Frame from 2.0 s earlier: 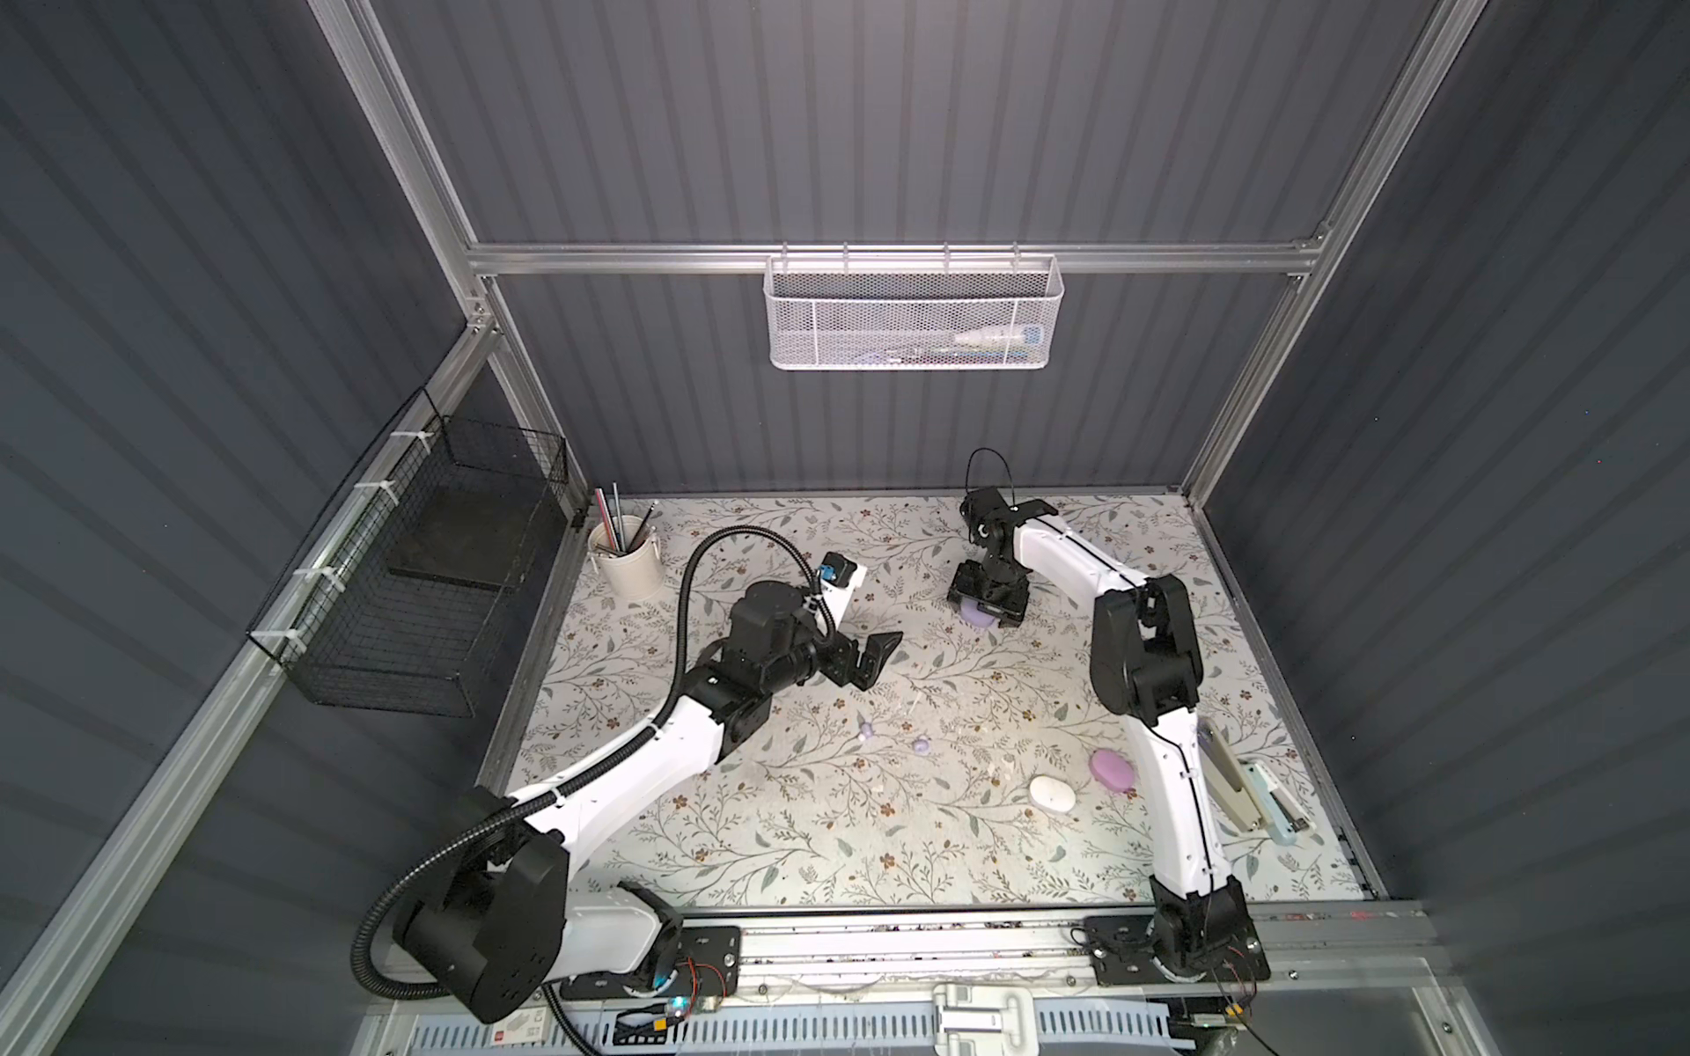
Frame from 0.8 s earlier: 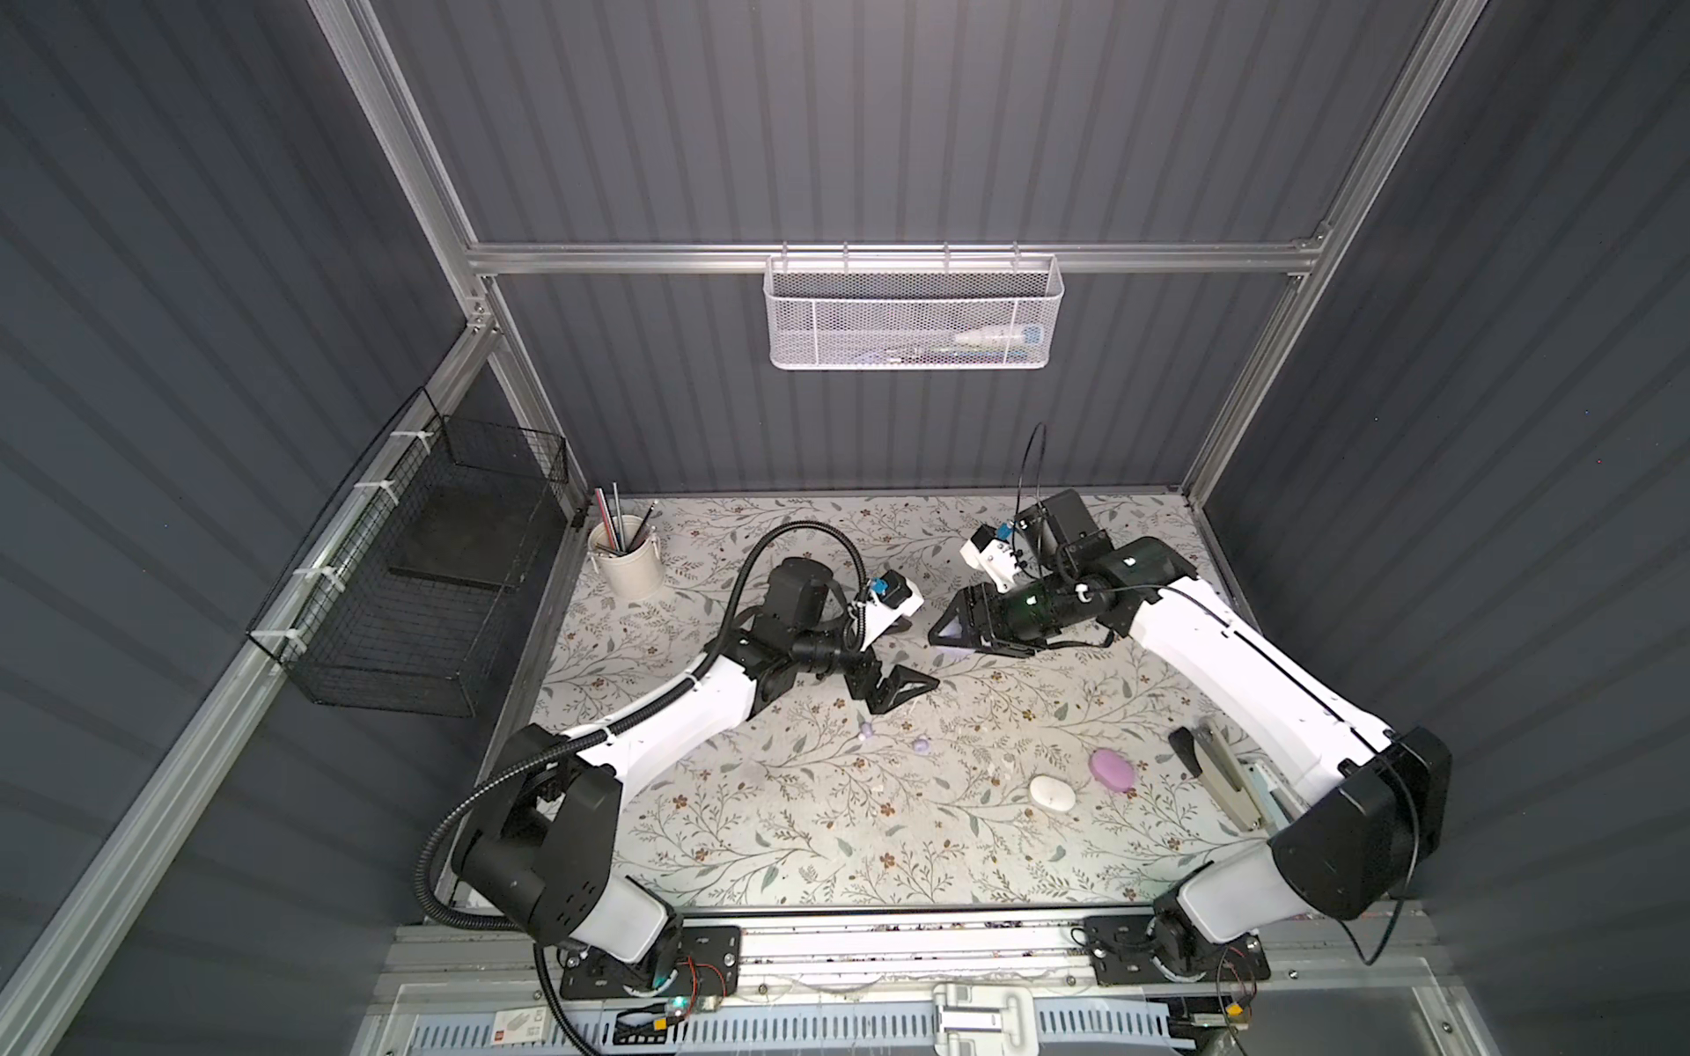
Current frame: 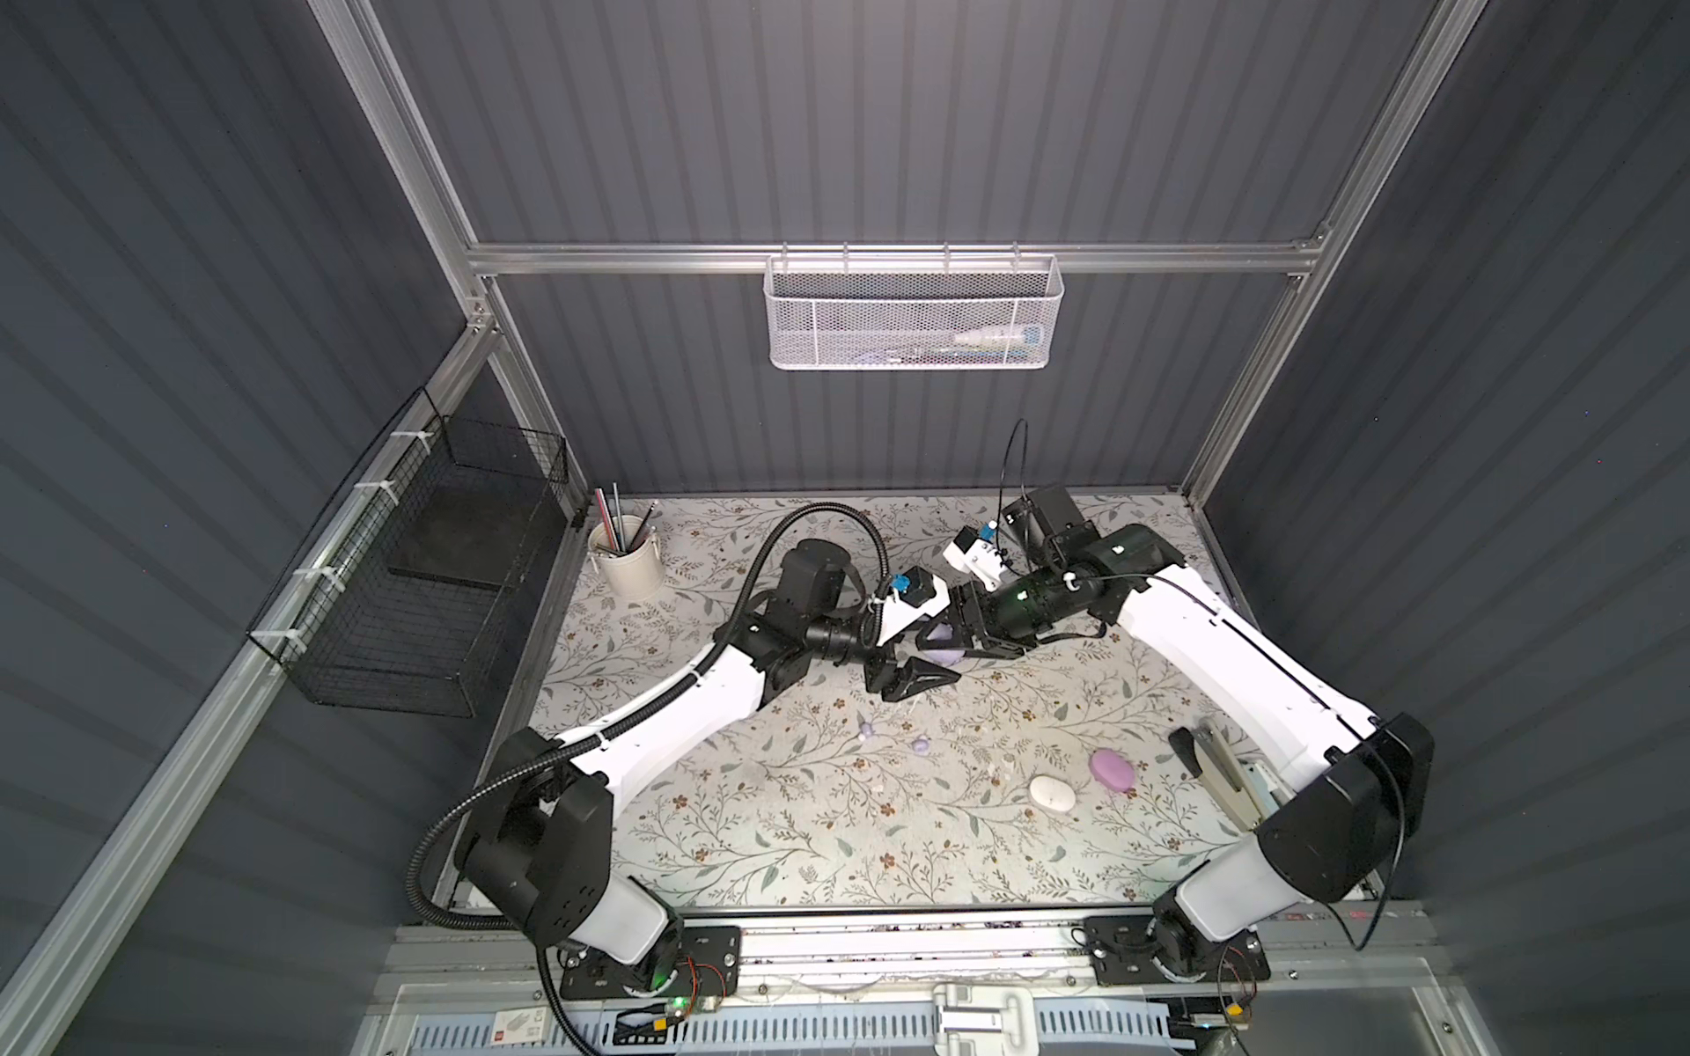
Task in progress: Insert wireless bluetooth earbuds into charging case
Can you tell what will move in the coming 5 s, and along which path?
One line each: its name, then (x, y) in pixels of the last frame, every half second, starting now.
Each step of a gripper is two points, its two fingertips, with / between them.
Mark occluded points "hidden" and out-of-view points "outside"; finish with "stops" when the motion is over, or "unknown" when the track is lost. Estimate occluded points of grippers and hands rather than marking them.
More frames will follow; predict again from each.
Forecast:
right gripper: (919, 644)/(951, 655) (919, 644)/(951, 652) (919, 644)/(951, 652) (916, 641)/(951, 652) (918, 637)/(958, 651) (932, 620)/(974, 642) (956, 681)/(982, 697) (935, 668)/(953, 678) (934, 660)/(952, 672) (941, 642)/(955, 653) (941, 642)/(961, 655)

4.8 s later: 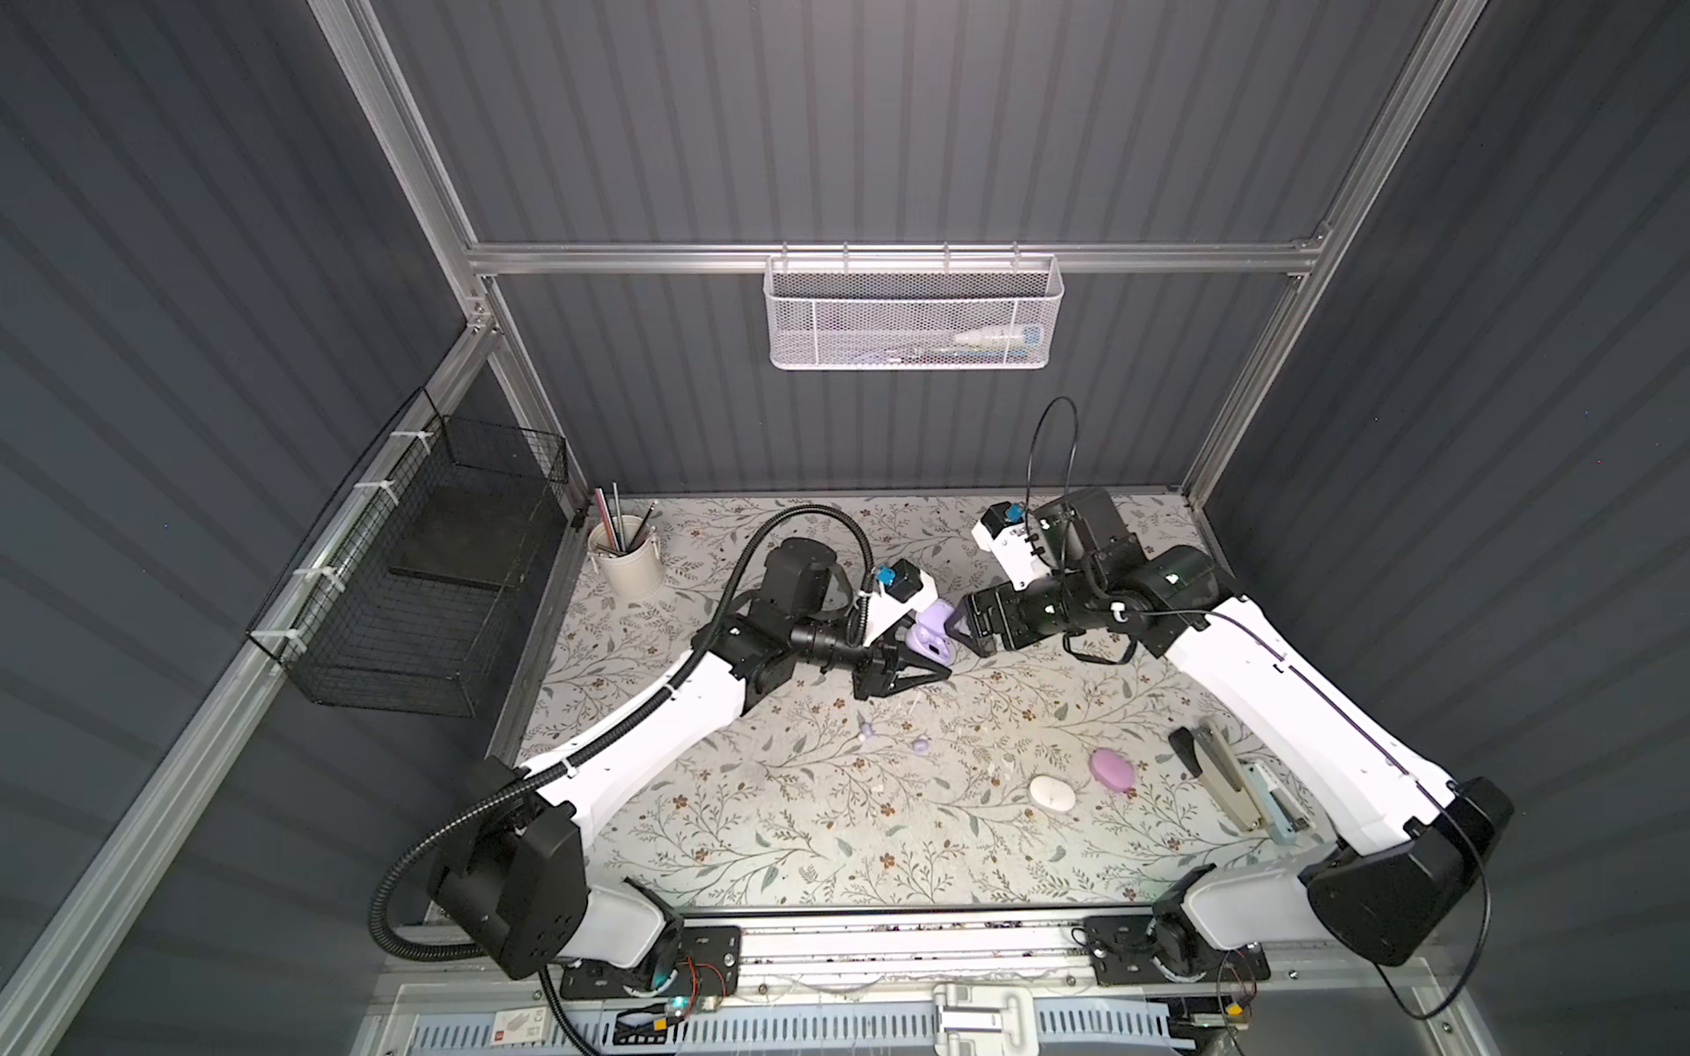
purple charging case: (929, 631) (899, 621) (868, 611) (849, 603) (839, 597) stops
left gripper: (951, 671)/(943, 663) (922, 658)/(914, 651) (893, 646)/(886, 638) (876, 638)/(868, 630) (865, 631)/(859, 623) stops
right gripper: (945, 626)/(959, 639) (934, 667)/(965, 680) (923, 709)/(972, 720) (907, 730)/(963, 741) (887, 737)/(943, 749) (873, 732)/(930, 744) (867, 723)/(925, 733) (875, 731)/(931, 743) (861, 725)/(917, 738) (862, 728)/(918, 739) (870, 740)/(925, 752)

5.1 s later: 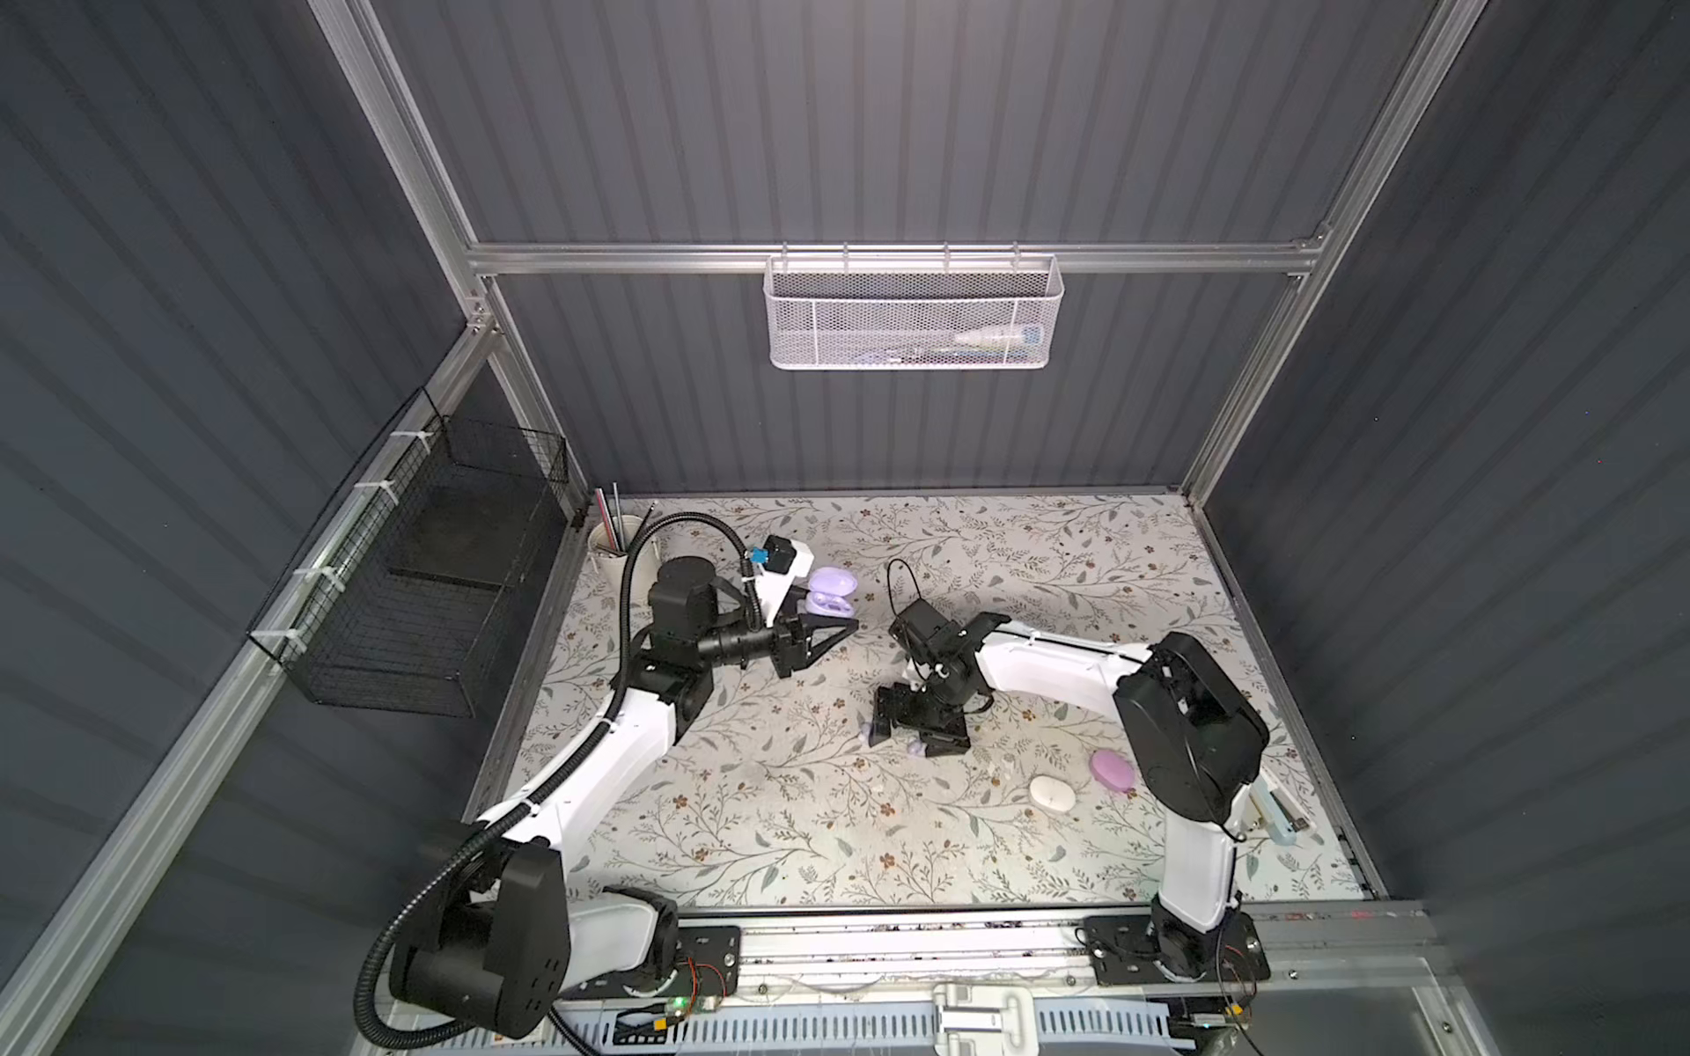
right gripper: (871, 742)/(927, 755) (853, 723)/(906, 737) (869, 734)/(919, 742) (874, 750)/(911, 747) (861, 730)/(900, 730) (865, 743)/(904, 745) (868, 754)/(910, 756) stops

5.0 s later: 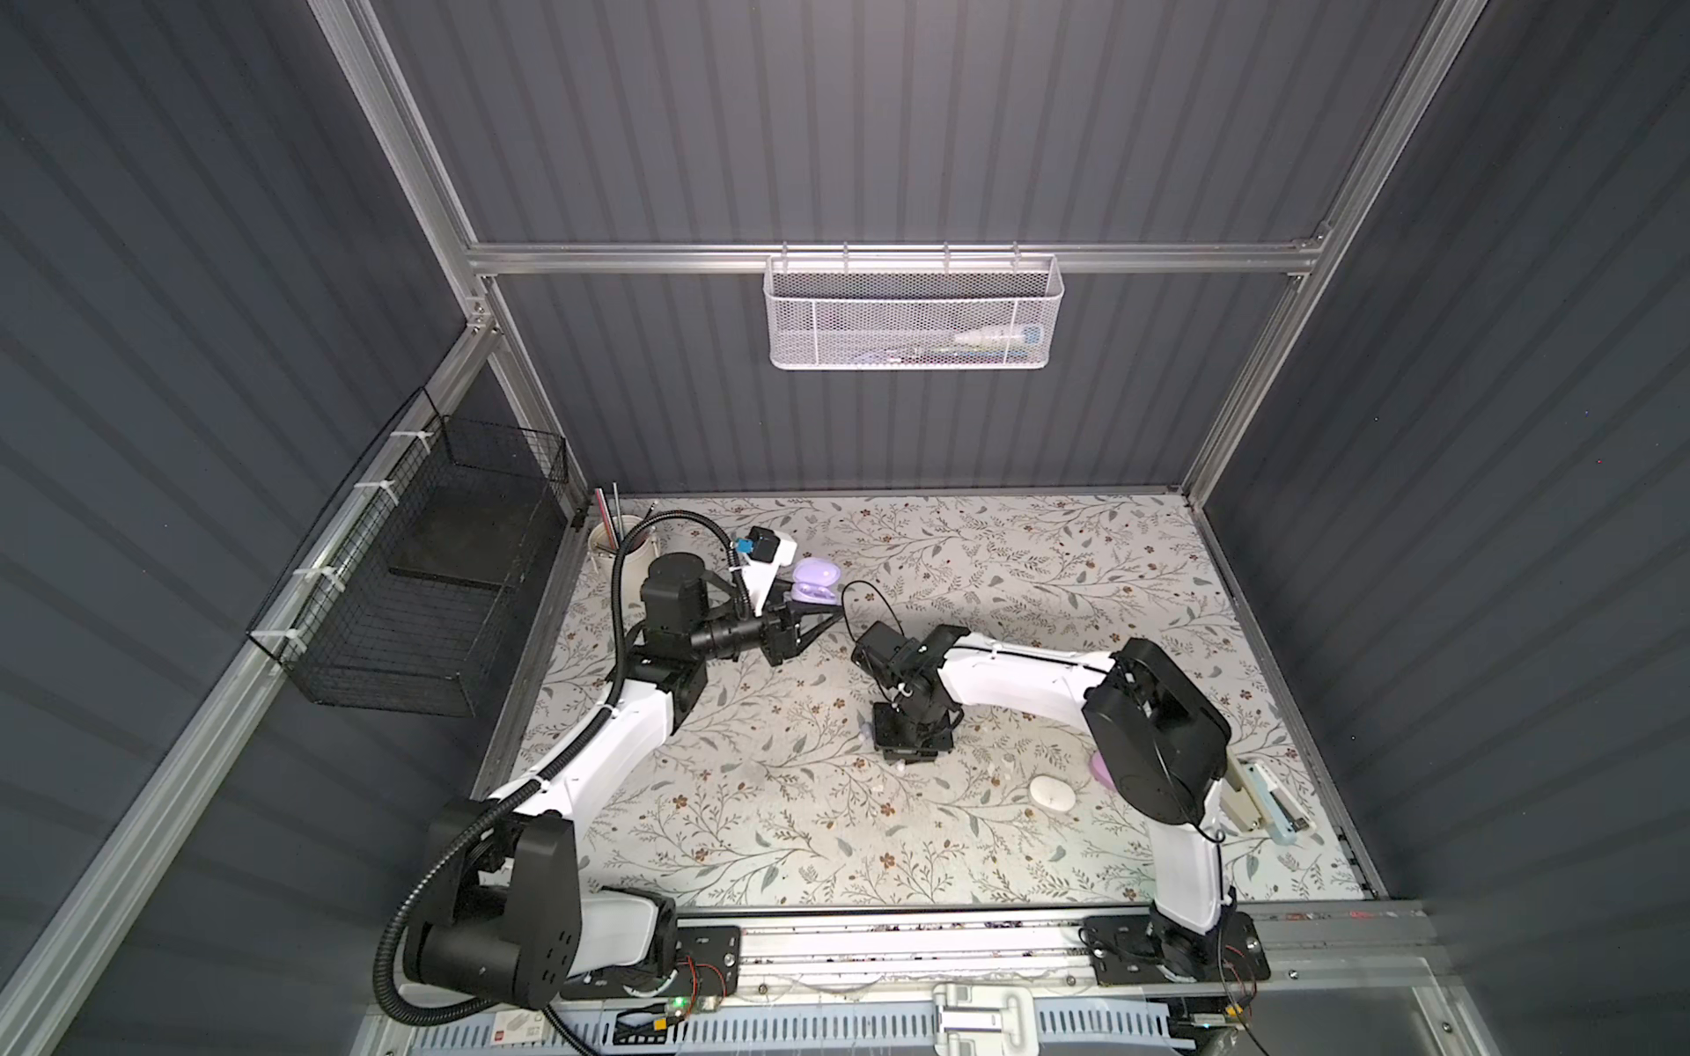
purple charging case: (816, 581) (816, 581) (840, 587) (904, 591) (952, 599) (959, 597) (959, 599) (959, 601) (960, 605) (957, 596) (954, 592)
purple earbud: (898, 760) (900, 760) hidden (948, 599) (961, 602) (971, 615) (969, 614) (967, 611) (967, 616) (958, 609) hidden
left gripper: (845, 612)/(837, 607) (845, 612)/(837, 607) (868, 620)/(862, 614) (929, 631)/(923, 623) (981, 642)/(973, 634) (985, 642)/(977, 634) (985, 644)/(977, 636) (985, 646)/(978, 638) (987, 651)/(979, 643) (983, 643)/(975, 635) (982, 637)/(974, 629)
right gripper: (887, 760)/(906, 760) (892, 758)/(906, 760) (930, 681)/(939, 686) (945, 597)/(948, 602) (959, 600)/(961, 606) (969, 615)/(971, 620) (966, 611)/(969, 617) (964, 609)/(967, 614) (965, 613)/(967, 619) (955, 604)/(958, 609) (947, 596)/(950, 601)

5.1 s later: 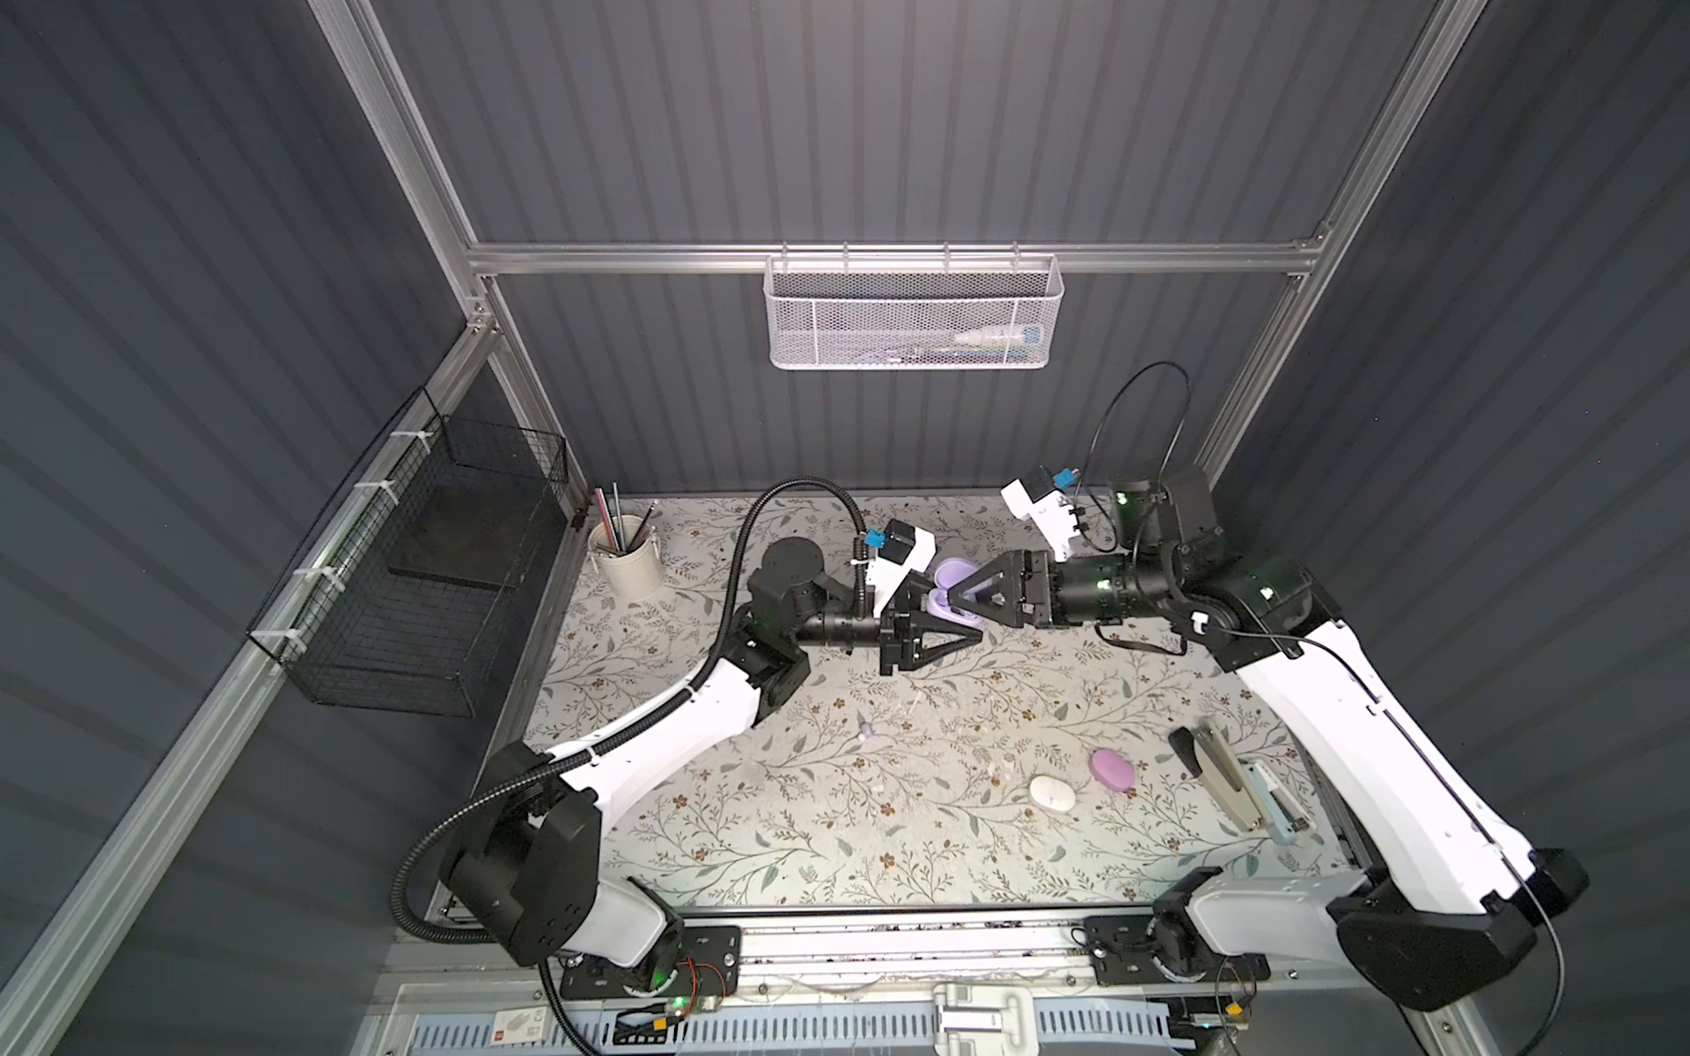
purple charging case: (953, 591) (945, 602) (851, 565) (818, 553) stops
left gripper: (982, 636)/(974, 628) (974, 644)/(966, 636) (879, 600)/(871, 593) (848, 584)/(840, 579) stops
right gripper: (945, 594)/(948, 599) (940, 605)/(943, 613) (892, 710)/(907, 717) (844, 733)/(881, 738) (826, 730)/(875, 735) (819, 726)/(866, 731) (813, 721)/(863, 726) (824, 731)/(858, 731) (827, 733)/(850, 733) (838, 730)/(852, 732) (881, 693)/(890, 699)

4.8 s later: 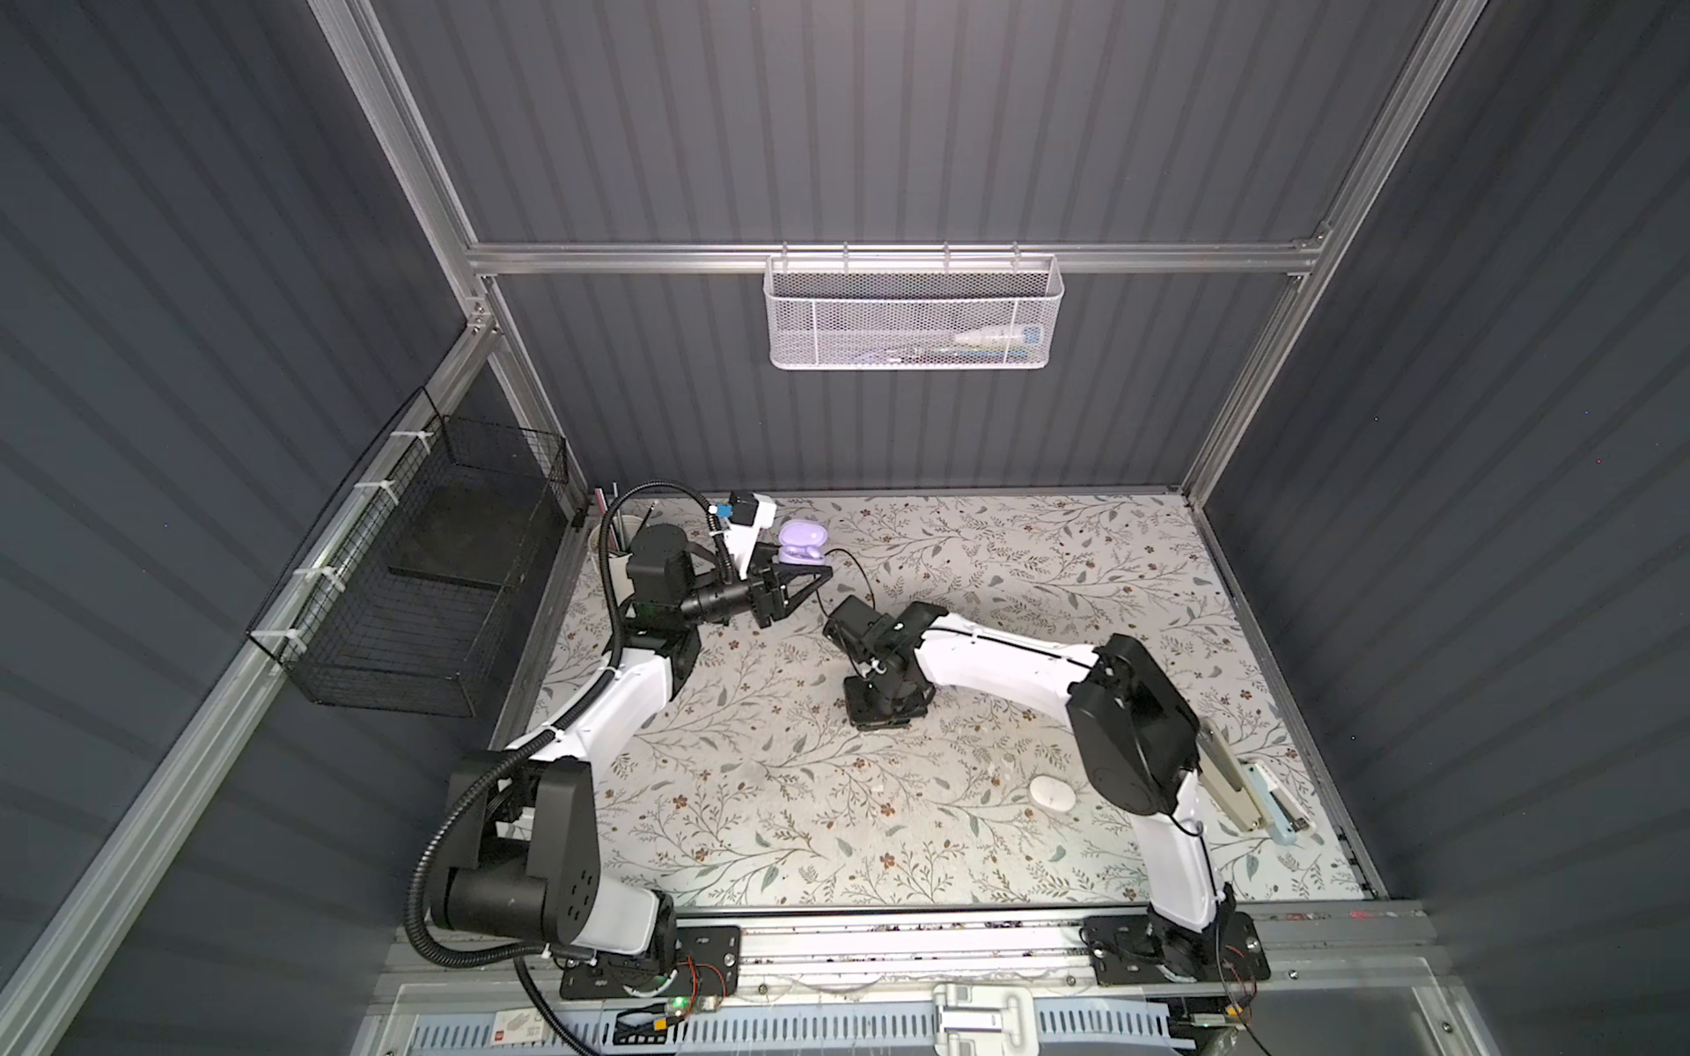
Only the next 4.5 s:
purple charging case: (803, 541) (821, 549) (882, 559) (895, 556) stops
left gripper: (835, 570)/(827, 565) (850, 578)/(842, 573) (909, 594)/(904, 588) (927, 592)/(920, 585) stops
right gripper: (853, 723)/(863, 729) (922, 647)/(929, 655) (920, 563)/(923, 569) (901, 556)/(904, 561) (887, 549)/(890, 554) (885, 546)/(887, 552) (885, 547)/(888, 552) (891, 553)/(894, 558) (892, 540)/(895, 545) (878, 538)/(880, 543)

